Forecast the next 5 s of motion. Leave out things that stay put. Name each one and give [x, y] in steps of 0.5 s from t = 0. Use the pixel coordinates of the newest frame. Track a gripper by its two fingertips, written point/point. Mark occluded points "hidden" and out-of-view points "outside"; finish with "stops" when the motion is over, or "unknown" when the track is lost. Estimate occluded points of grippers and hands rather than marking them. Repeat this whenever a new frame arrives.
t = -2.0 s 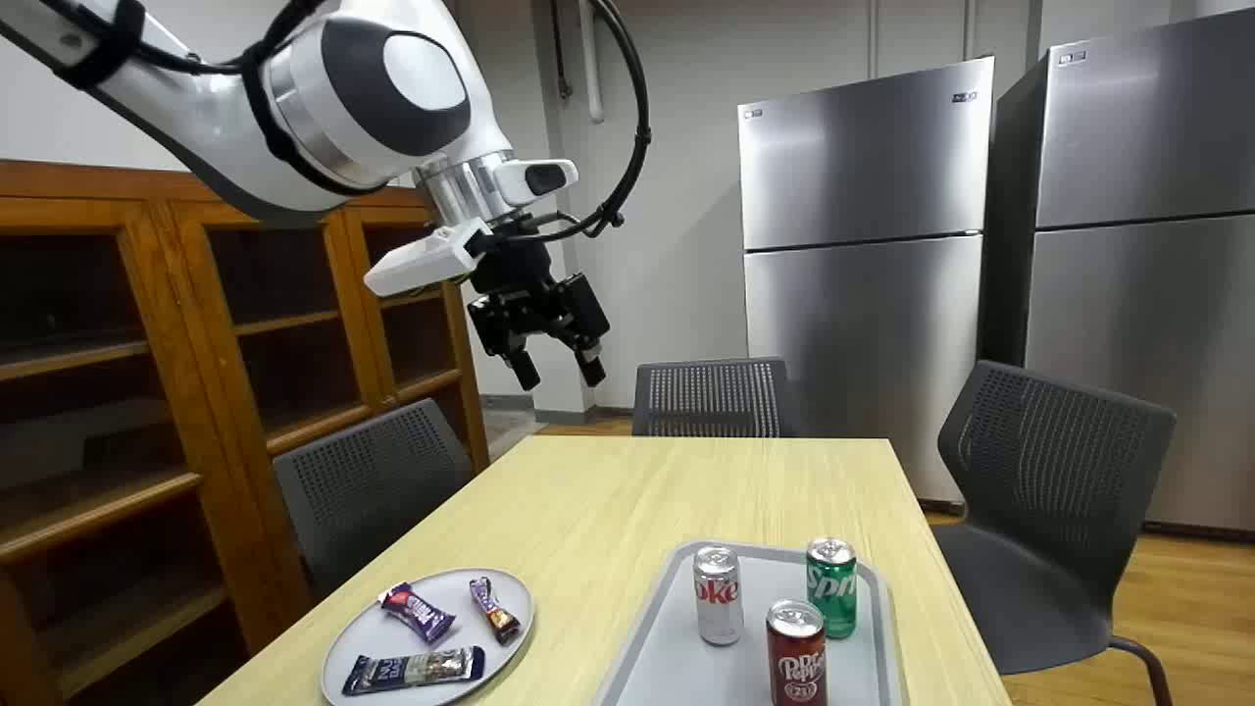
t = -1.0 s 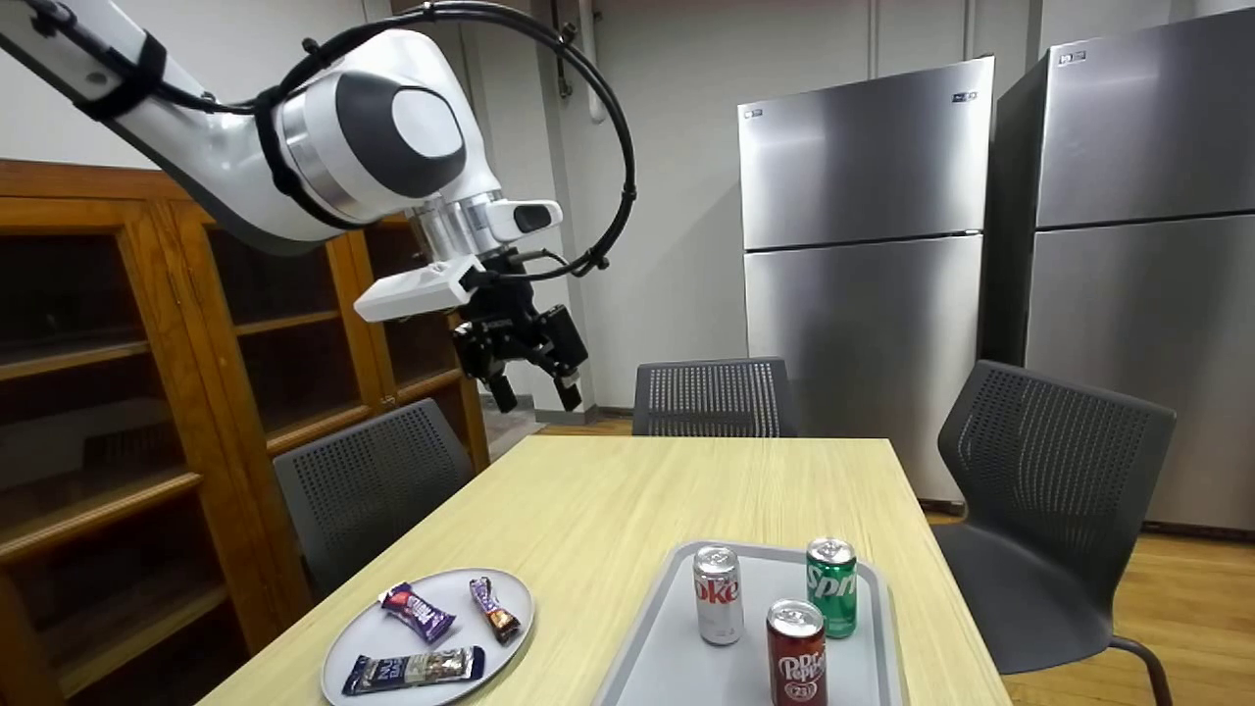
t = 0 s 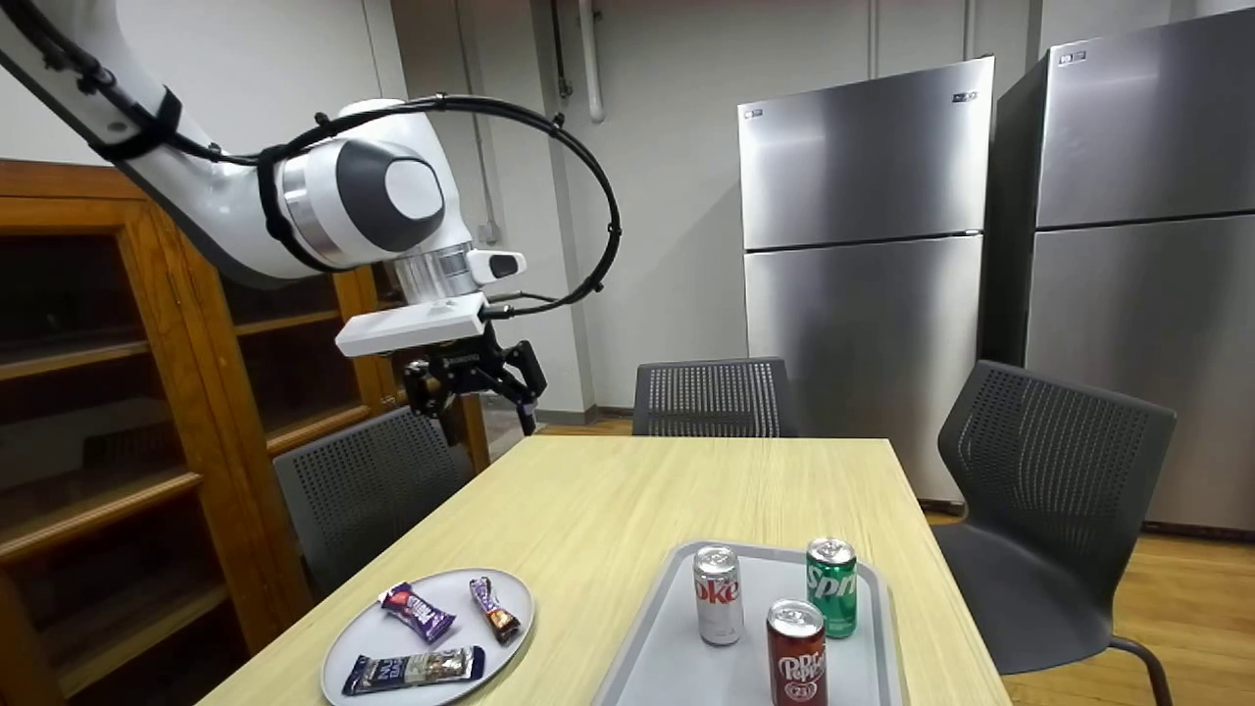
gripper: [529, 431]/[459, 443] [479, 442]/[409, 459] [448, 468]/[378, 488] [434, 499]/[363, 524] [426, 527]/[355, 559] [416, 549]/[348, 583] [427, 566]/[362, 599] [437, 572]/[374, 604] [437, 583]/[374, 615] [440, 592]/[377, 624] [436, 607]/[386, 630]

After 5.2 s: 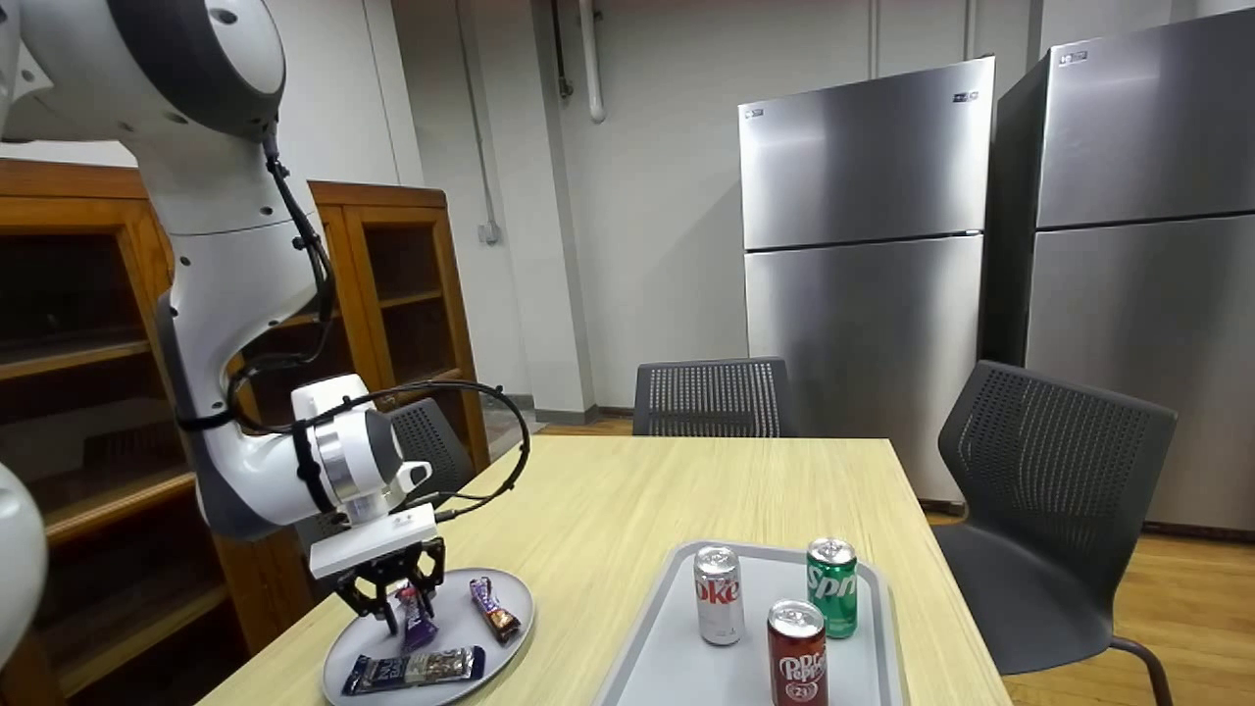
purple snack bar: [414, 616] [412, 599] [413, 557] [407, 536] [403, 539] [408, 547] stops
gripper: [430, 611]/[395, 627] [422, 600]/[410, 605] [425, 558]/[414, 563] [416, 534]/[406, 539] [411, 538]/[401, 542] [414, 547]/[404, 551] [431, 526]/[394, 543] [450, 511]/[400, 534] [464, 519]/[412, 543] [470, 536]/[414, 562] [480, 562]/[420, 589]

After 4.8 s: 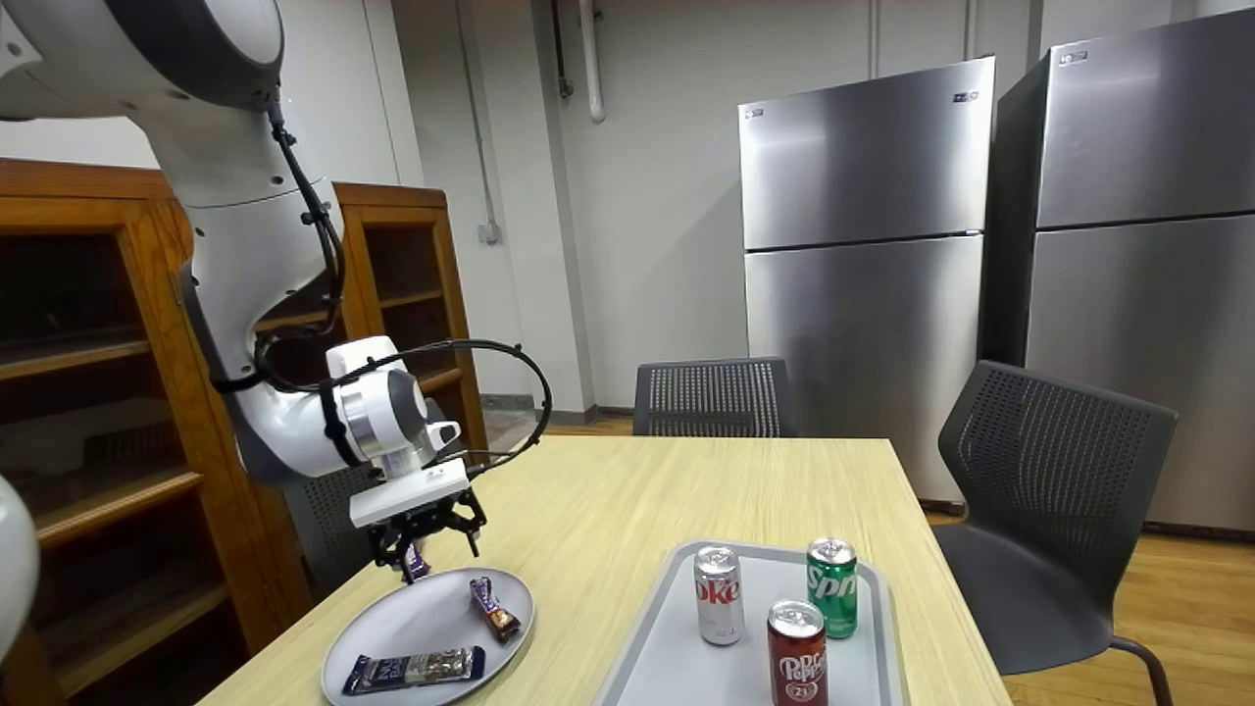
brown candy bar: [494, 610] [494, 610] [494, 610] [494, 610] [494, 610] [494, 610] [490, 611] [479, 607] [472, 578] [460, 546] [450, 532]
gripper: [473, 552]/[414, 578] [494, 568]/[434, 596] [499, 579]/[438, 606] [499, 594]/[437, 621] [500, 596]/[438, 623] [506, 598]/[445, 622] [502, 606]/[459, 621] [485, 607]/[475, 611] [479, 578]/[470, 581] [466, 539]/[458, 542] [455, 527]/[447, 529]

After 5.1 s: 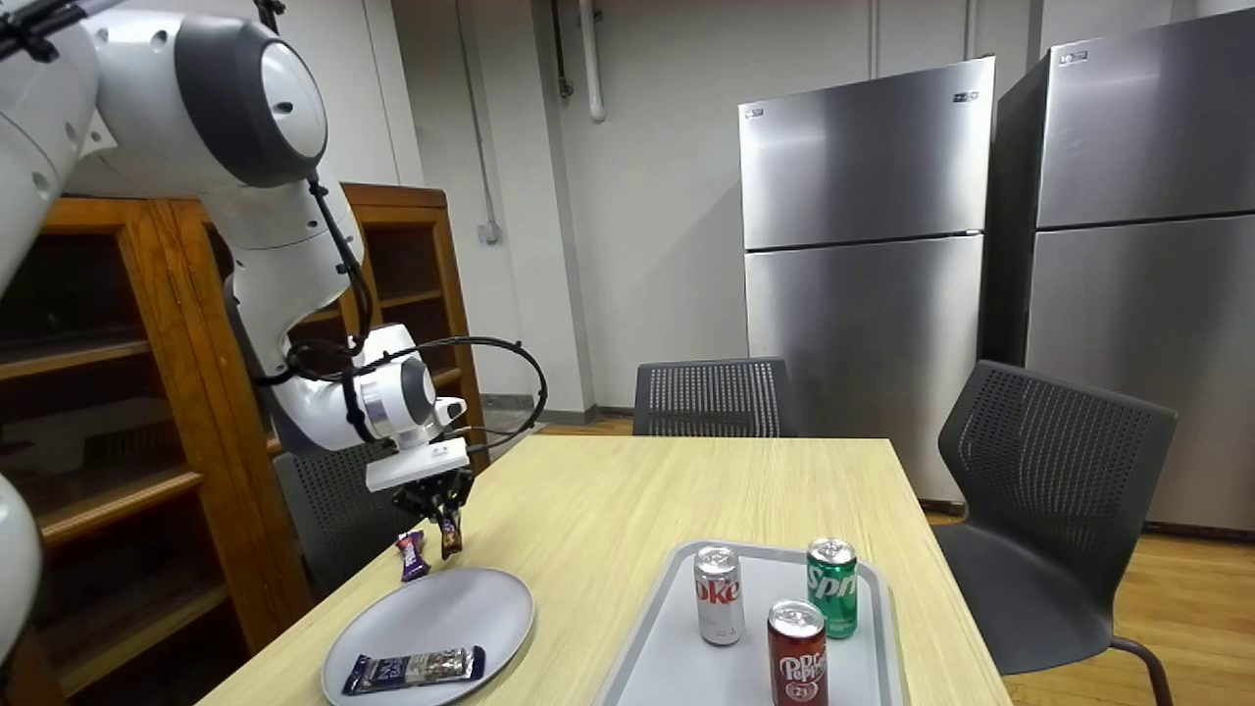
gripper: [454, 527]/[447, 529] [453, 533]/[446, 536] [462, 523]/[436, 532] [469, 499]/[420, 517] [458, 507]/[405, 528] [441, 532]/[381, 559] [427, 564]/[359, 595] [413, 596]/[340, 631] [424, 600]/[357, 641] [418, 620]/[360, 668] [419, 637]/[365, 687]

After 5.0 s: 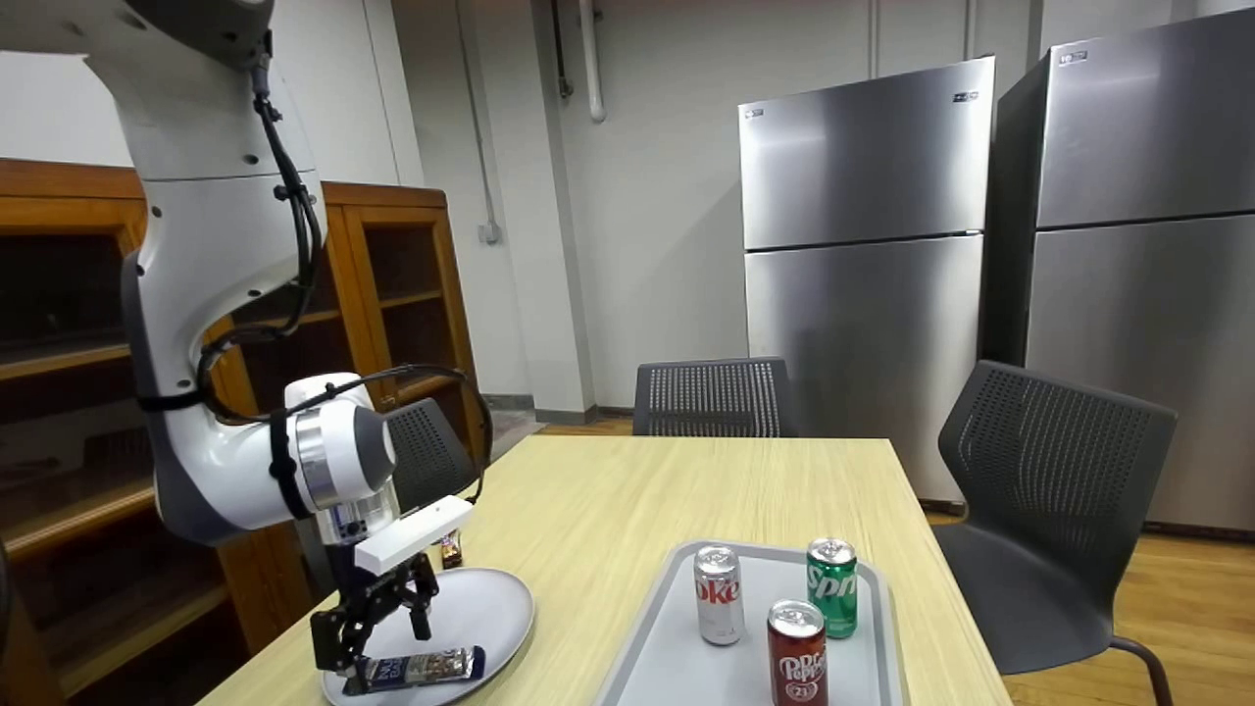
dark blue nut bar: [414, 671] [414, 671] [414, 671] [420, 665] [425, 657] [434, 622] [446, 577] [455, 539] [458, 528] stops
gripper: [419, 637]/[365, 687] [427, 639]/[375, 687] [432, 642]/[382, 689] [433, 646]/[400, 678] [426, 654]/[410, 670] [426, 627]/[411, 642] [440, 572]/[424, 586] [458, 534]/[442, 545] [464, 527]/[447, 535] [475, 522]/[458, 528] [478, 525]/[461, 530]

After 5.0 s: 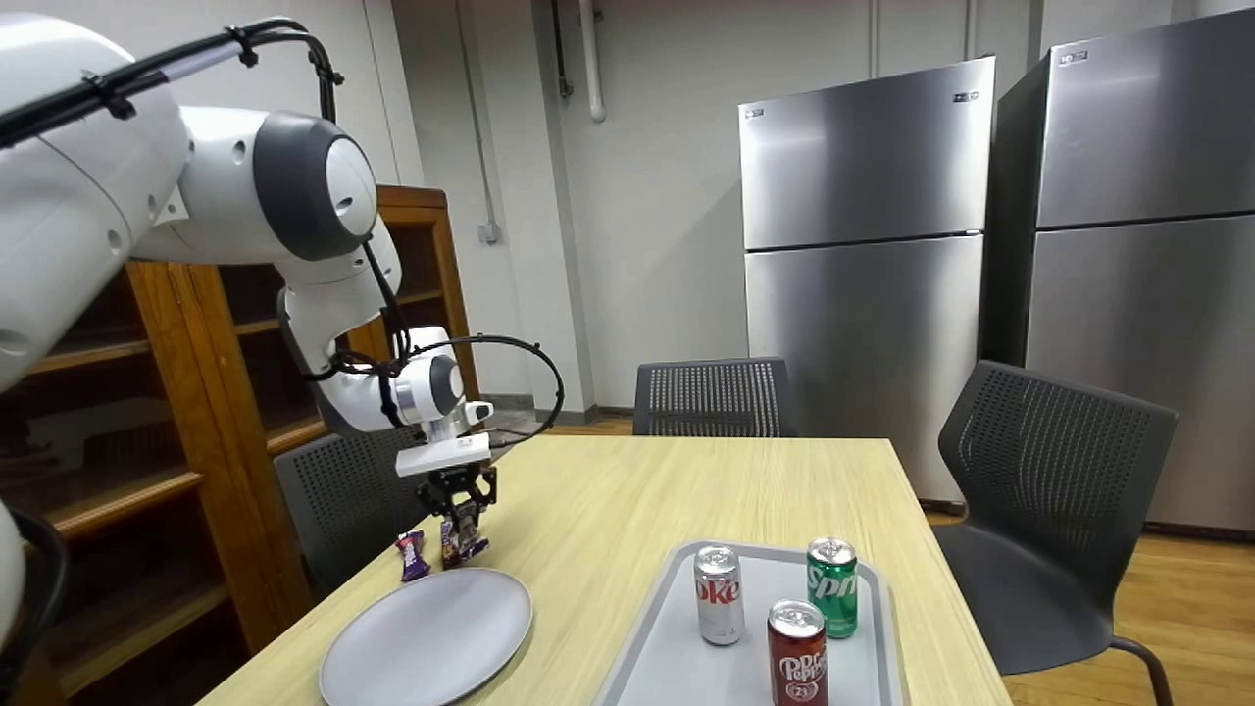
gripper: [478, 525]/[461, 530] [492, 517]/[456, 527] [510, 495]/[462, 506] [528, 474]/[479, 485] [555, 468]/[504, 476] [592, 473]/[539, 475] [628, 486]/[574, 482] [665, 498]/[608, 491] [690, 509]/[634, 498] [714, 539]/[657, 524] [730, 572]/[674, 553]

